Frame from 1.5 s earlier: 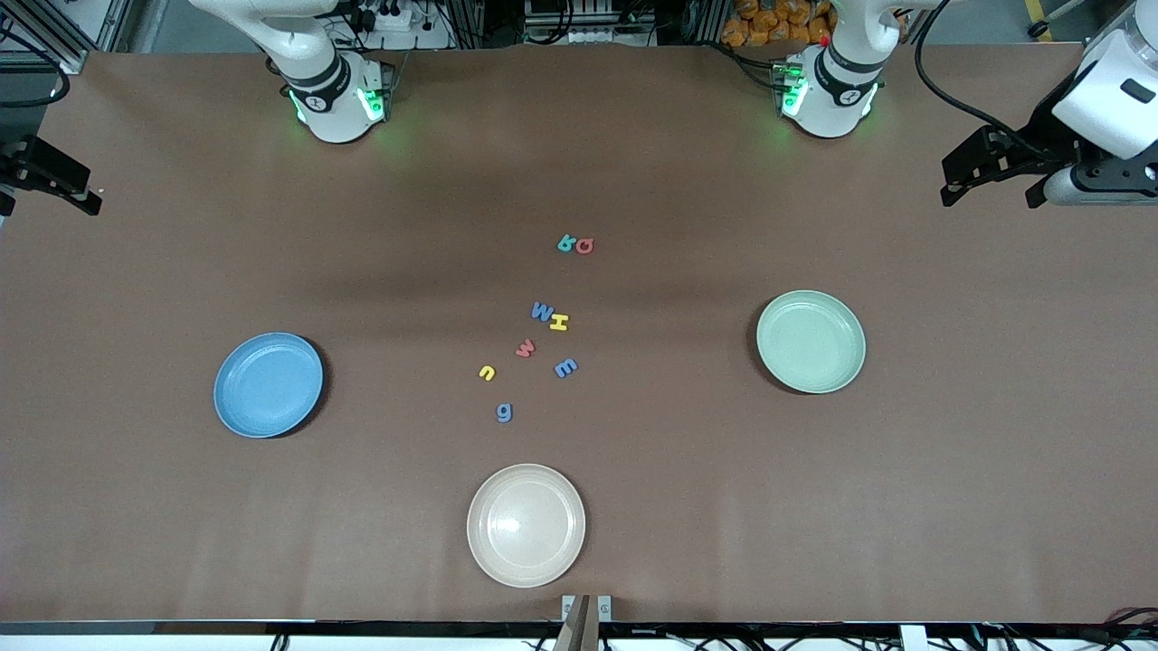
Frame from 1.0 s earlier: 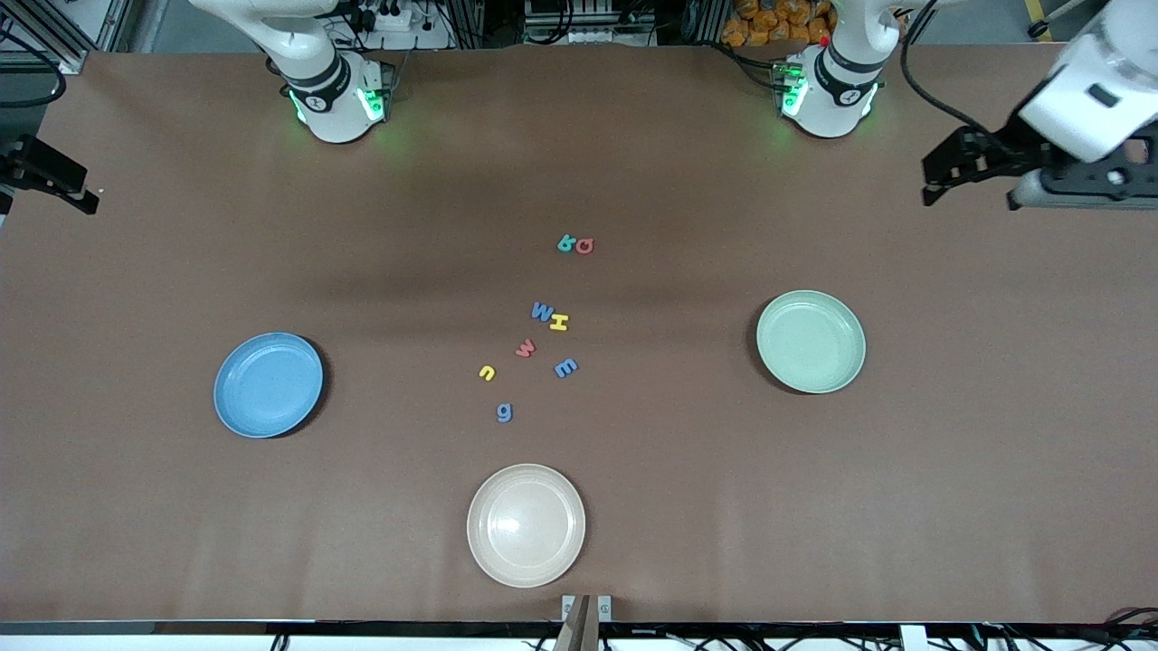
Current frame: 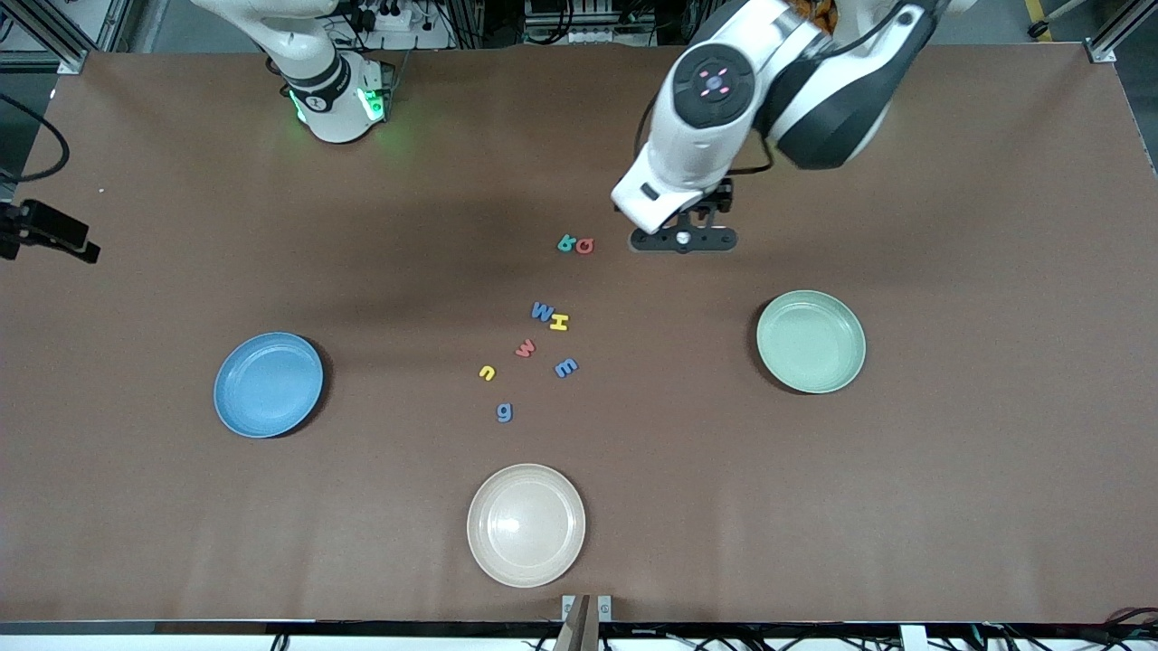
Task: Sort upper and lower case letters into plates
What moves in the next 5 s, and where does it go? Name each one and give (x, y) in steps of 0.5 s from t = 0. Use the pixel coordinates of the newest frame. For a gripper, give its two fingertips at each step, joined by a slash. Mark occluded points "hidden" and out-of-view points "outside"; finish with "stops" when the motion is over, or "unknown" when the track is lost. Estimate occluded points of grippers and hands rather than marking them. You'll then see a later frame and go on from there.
robot's left gripper: (637, 214)/(698, 215) (580, 237)/(631, 221) (556, 257)/(597, 231) (575, 268)/(609, 241) (577, 263)/(607, 233) (574, 265)/(601, 235) (570, 261)/(596, 233) (571, 261)/(592, 238) (572, 260)/(589, 242) (574, 259)/(586, 245) (590, 278)/(603, 263)
robot's right gripper: (22, 253)/(96, 256) (34, 275)/(103, 280) (41, 271)/(110, 275) (50, 269)/(119, 272) (53, 271)/(125, 273) stops

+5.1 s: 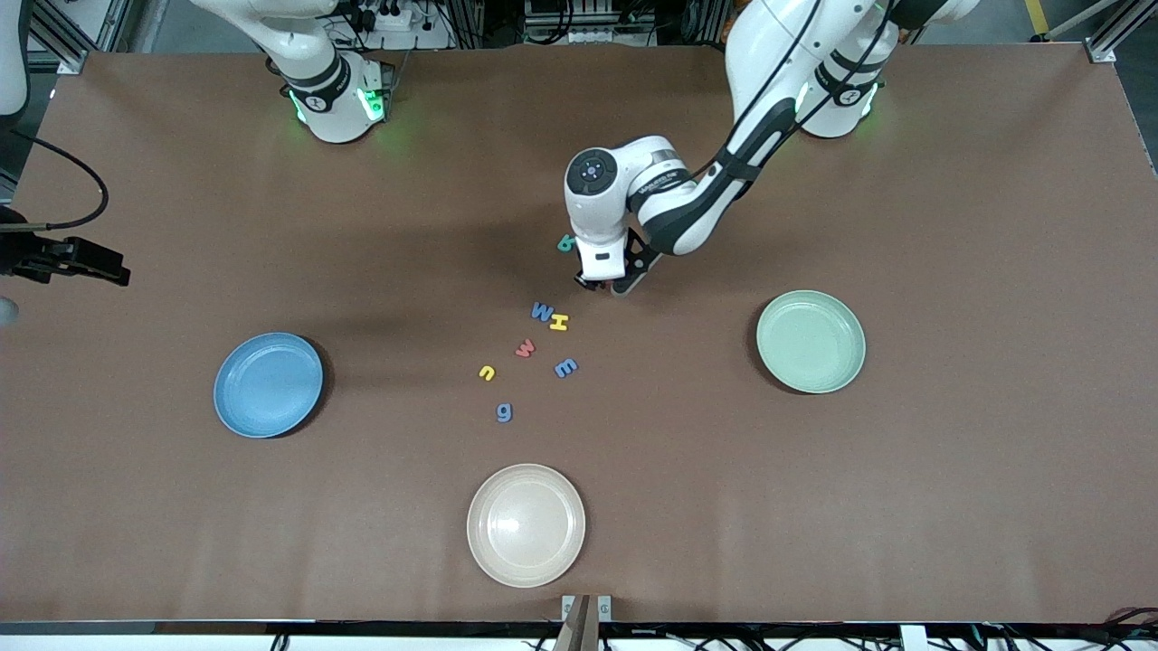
robot's left gripper: (599, 284)/(612, 269) (661, 319)/(679, 306) (748, 338)/(771, 331) (770, 335)/(798, 331) (711, 325)/(758, 312) (635, 308)/(678, 287) (572, 286)/(608, 259) (549, 281)/(583, 253) (552, 277)/(582, 247) (552, 271)/(579, 240) (555, 268)/(580, 239)
robot's right gripper: (55, 277)/(127, 279) (58, 278)/(129, 280) (121, 305)/(190, 300) (262, 359)/(322, 346) (386, 366)/(439, 367) (425, 373)/(471, 391) (454, 369)/(494, 394) (458, 360)/(493, 388) (464, 358)/(499, 386) (469, 358)/(501, 383) (483, 368)/(492, 376)

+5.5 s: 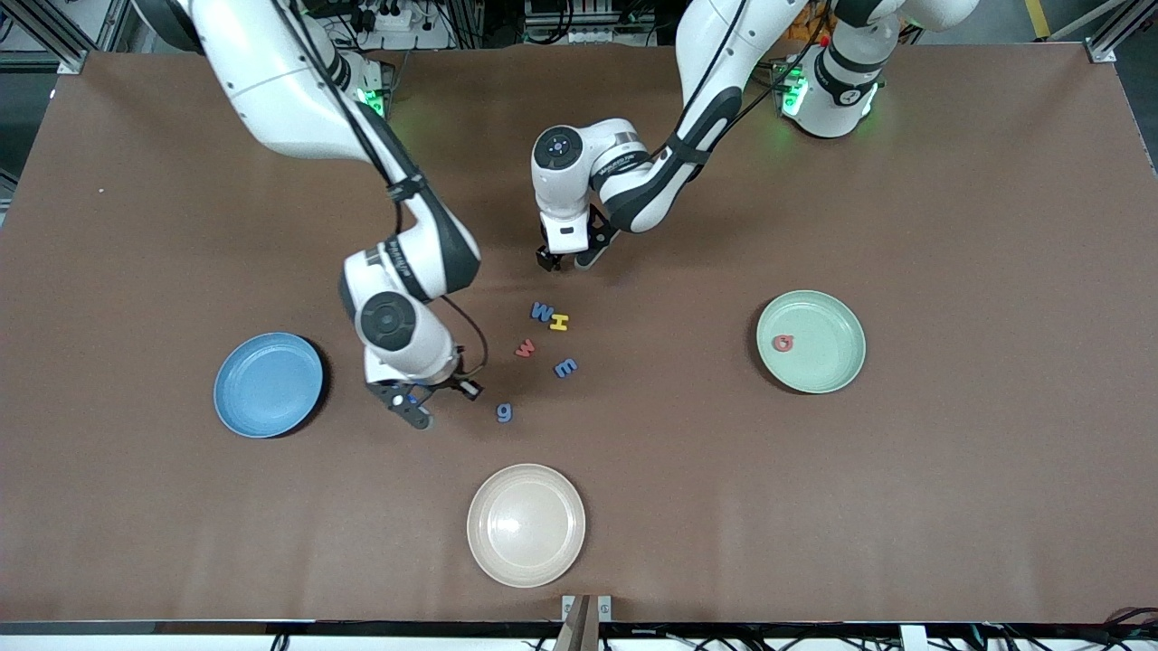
robot's left gripper: (554, 266)/(577, 239) (555, 264)/(573, 242) (550, 260)/(572, 236) (549, 256)/(568, 234) (550, 255)/(566, 239) (552, 254)/(563, 242) (564, 268)/(576, 256) (610, 293)/(624, 281) (662, 307)/(678, 297) (729, 318)/(747, 312) (773, 329)/(792, 326)
robot's right gripper: (454, 377)/(464, 385) (345, 386)/(357, 393) (264, 385)/(277, 390) (255, 380)/(286, 388) (286, 375)/(331, 390) (346, 374)/(390, 392) (381, 372)/(424, 393) (433, 358)/(473, 383) (495, 336)/(531, 363) (501, 336)/(537, 362) (505, 334)/(541, 359)

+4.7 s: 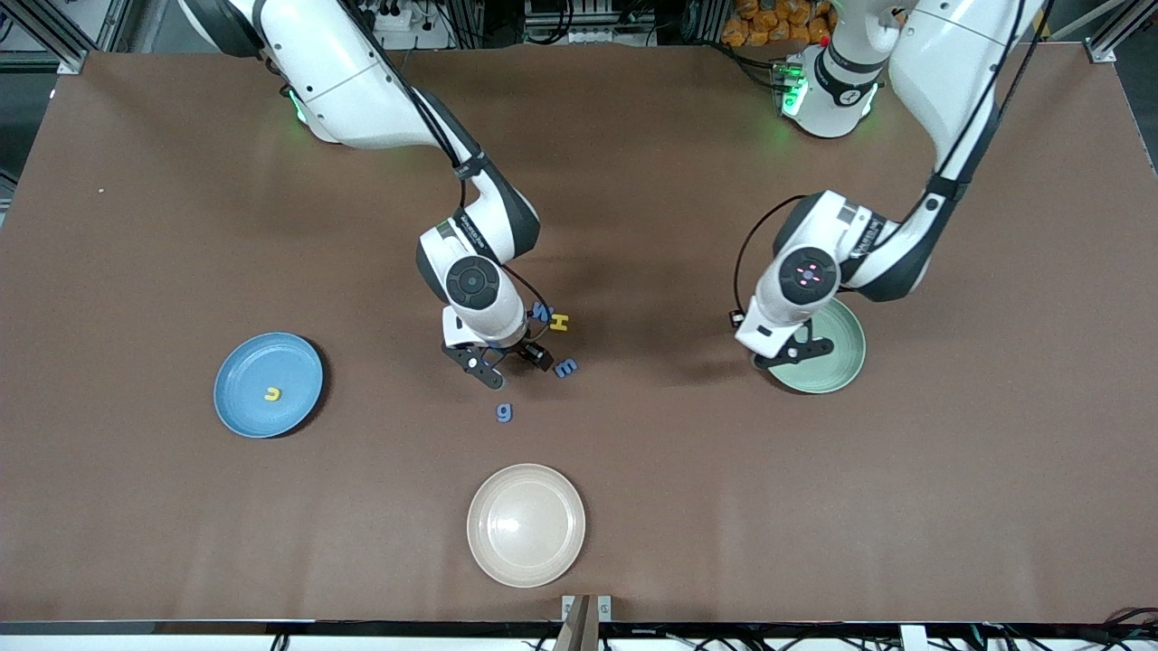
robot's left gripper: (751, 323)/(770, 318) (780, 331)/(800, 329) (800, 336)/(835, 337) (761, 329)/(810, 328) (687, 311)/(733, 302) (611, 305)/(650, 281) (580, 316)/(602, 278) (564, 328)/(571, 285) (563, 339)/(568, 296) (559, 338)/(564, 300) (558, 329)/(560, 312)
robot's right gripper: (503, 336)/(539, 361) (507, 333)/(543, 358) (514, 338)/(539, 356) (527, 348)/(538, 355) (494, 365)/(505, 372) (380, 379)/(393, 384) (239, 386)/(253, 389) (230, 379)/(274, 386) (263, 379)/(311, 389) (274, 385)/(322, 394) (277, 385)/(325, 394)

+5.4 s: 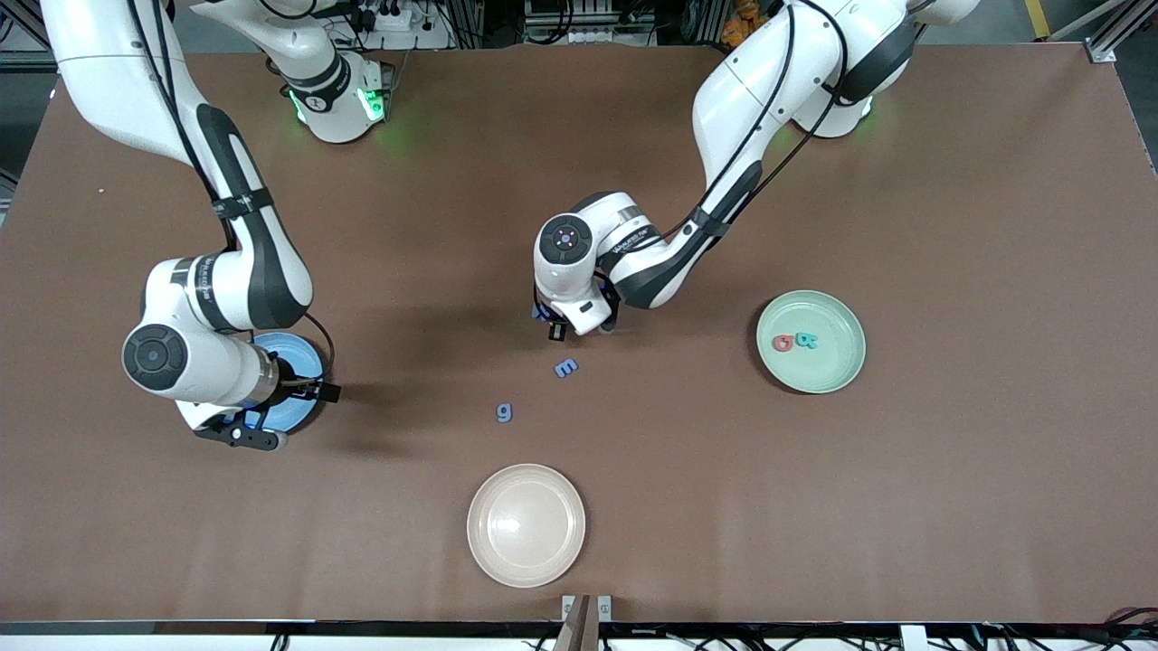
robot's left gripper: (558, 328)/(560, 312) (558, 328)/(560, 312) (560, 328)/(563, 313) (584, 334)/(589, 318) (649, 337)/(658, 322) (736, 332)/(751, 321) (764, 319)/(781, 313) (782, 320)/(804, 315) (741, 318)/(790, 307) (673, 300)/(721, 285) (667, 305)/(715, 291)
robot's right gripper: (283, 385)/(332, 394) (292, 383)/(340, 394) (296, 383)/(344, 395) (314, 382)/(361, 397) (374, 373)/(417, 395) (468, 363)/(507, 389) (529, 352)/(563, 381) (549, 342)/(578, 375) stops

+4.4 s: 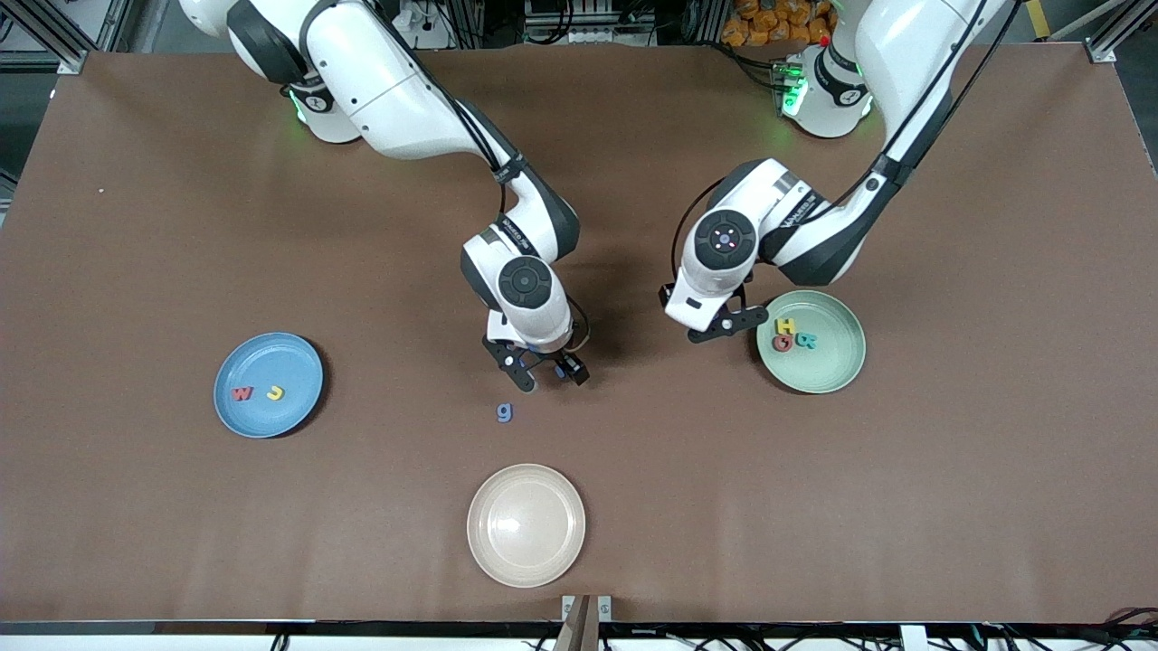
blue letter m: (566, 367) (566, 367) (566, 367) hidden hidden hidden hidden hidden hidden hidden (252, 412)
robot's left gripper: (679, 302)/(727, 286) (671, 305)/(719, 290) (642, 297)/(690, 286) (628, 293)/(676, 284) (620, 297)/(667, 286) (598, 311)/(643, 296) (556, 314)/(599, 295) (516, 305)/(561, 309) (532, 319)/(575, 335) (521, 308)/(564, 322) (527, 316)/(554, 324)
robot's right gripper: (546, 341)/(575, 374) (548, 342)/(578, 375) (548, 344)/(578, 376) (555, 359)/(569, 373) (557, 362)/(566, 372) (504, 395)/(514, 405) (419, 397)/(430, 406) (339, 389)/(352, 395) (271, 390)/(285, 395) (235, 390)/(257, 395) (232, 385)/(283, 397)

